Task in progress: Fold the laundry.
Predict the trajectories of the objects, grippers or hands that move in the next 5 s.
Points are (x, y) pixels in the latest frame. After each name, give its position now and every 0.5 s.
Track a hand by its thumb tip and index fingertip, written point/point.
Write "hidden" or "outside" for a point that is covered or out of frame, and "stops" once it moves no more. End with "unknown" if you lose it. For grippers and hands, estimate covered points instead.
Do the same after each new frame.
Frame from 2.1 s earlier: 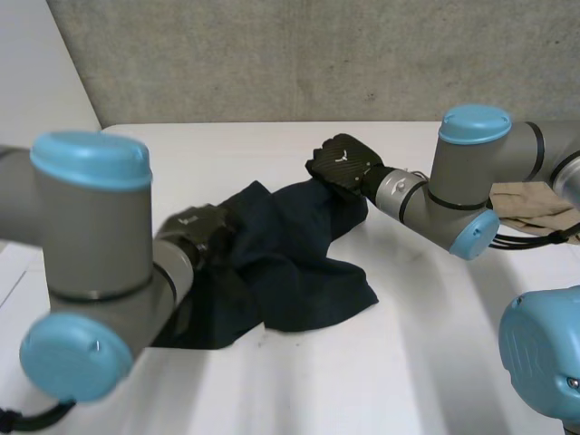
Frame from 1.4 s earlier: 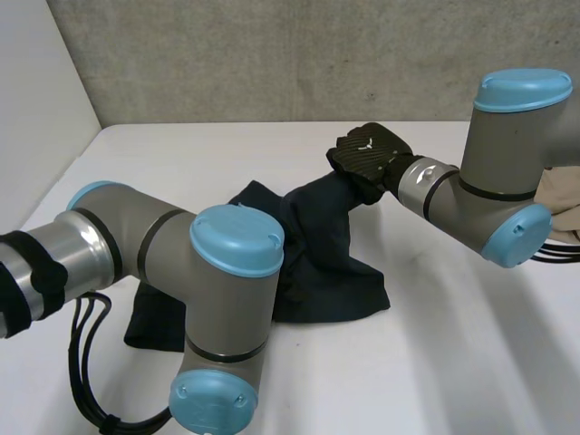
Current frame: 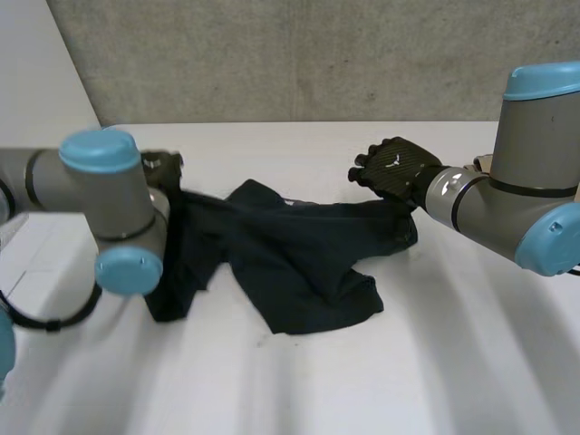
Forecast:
dark navy shorts: (276, 249) (268, 243) (259, 237) (259, 241) (259, 233) (255, 240) (251, 242) (250, 246) (249, 250) (252, 256) (269, 271)
left robot hand: (176, 201)/(179, 183) (200, 261)/(206, 224) (224, 322)/(233, 265) (238, 296)/(238, 247) (227, 304)/(232, 256) (285, 315)/(264, 258) (242, 298)/(233, 266) (221, 285)/(222, 258) (206, 274)/(215, 247) (198, 260)/(216, 234) (223, 236)/(244, 209)
right robot hand: (400, 233)/(353, 177) (386, 260)/(343, 206) (372, 286)/(333, 235) (356, 275)/(326, 243) (361, 186)/(332, 159) (321, 203)/(293, 172) (324, 217)/(293, 180) (331, 241)/(301, 201) (339, 267)/(312, 225) (350, 283)/(323, 240) (375, 259)/(338, 218)

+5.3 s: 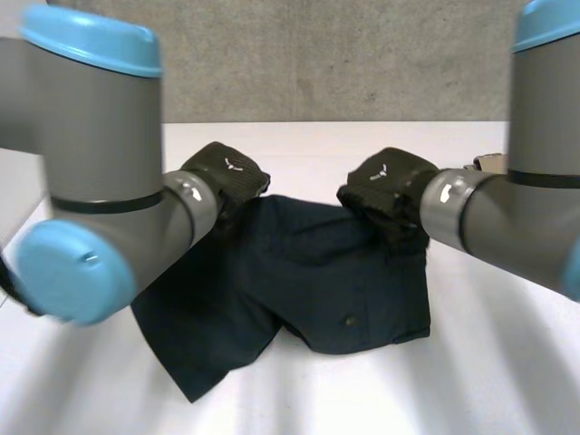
dark navy shorts: (280, 280) (285, 259) (290, 238) (295, 217) (295, 219) (300, 199) (311, 294) stops
left robot hand: (237, 222)/(261, 195) (221, 248)/(242, 213) (205, 273)/(224, 231) (188, 299)/(205, 249) (198, 295)/(211, 256) (166, 236)/(179, 208) (180, 359)/(198, 326) (197, 320)/(215, 289) (213, 281)/(231, 252) (223, 248)/(242, 220) (206, 241)/(226, 210)
right robot hand: (391, 245)/(347, 205) (393, 256)/(357, 218) (396, 266)/(366, 231) (399, 277)/(376, 245) (397, 283)/(373, 247) (414, 255)/(385, 217) (448, 365)/(412, 326) (448, 365)/(408, 323) (448, 365)/(405, 320) (448, 365)/(401, 318) (447, 366)/(400, 320)

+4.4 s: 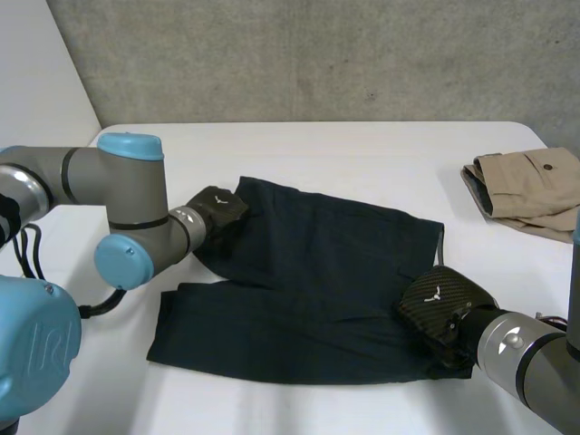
dark navy shorts: (313, 295) (313, 295) (313, 295) (313, 295) (312, 295) (311, 292) (315, 278) (318, 265) (327, 252) (335, 242) (332, 239)
left robot hand: (227, 249)/(245, 222) (209, 242)/(229, 212) (214, 244)/(233, 214) (222, 247)/(240, 218) (214, 242)/(230, 213) (204, 232)/(218, 204) (215, 221)/(230, 192) (227, 211)/(242, 181) (236, 202)/(253, 162) (240, 205)/(259, 149) (231, 241)/(251, 173)
right robot hand: (448, 364)/(401, 318) (447, 366)/(400, 320) (445, 367)/(398, 320) (443, 368)/(396, 321) (442, 369)/(396, 322) (442, 362)/(397, 316) (439, 324)/(402, 281) (436, 285)/(407, 246) (438, 253)/(414, 205) (444, 239)/(424, 184) (449, 278)/(436, 241)

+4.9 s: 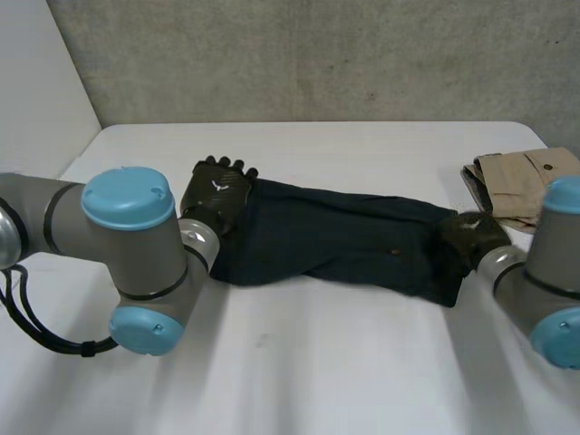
dark navy shorts: (332, 239) (332, 240) (333, 241) (345, 244) (365, 250) (351, 253) (337, 255) (323, 257) (323, 257) (322, 254) (319, 247)
left robot hand: (232, 240)/(253, 173) (225, 246)/(244, 173) (218, 251)/(235, 172) (214, 251)/(231, 169) (212, 247)/(230, 165) (231, 236)/(253, 164) (250, 224)/(277, 164) (269, 212)/(300, 163) (286, 243)/(340, 161) (296, 260)/(364, 160) (296, 258)/(363, 158)
right robot hand: (449, 276)/(435, 240) (451, 284)/(439, 243) (453, 292)/(443, 245) (464, 266)/(449, 224) (480, 217)/(456, 187) (448, 226)/(424, 181) (416, 234)/(392, 175) (383, 242)/(361, 169) (365, 292)/(341, 213) (351, 310)/(328, 236) (344, 281)/(324, 229)

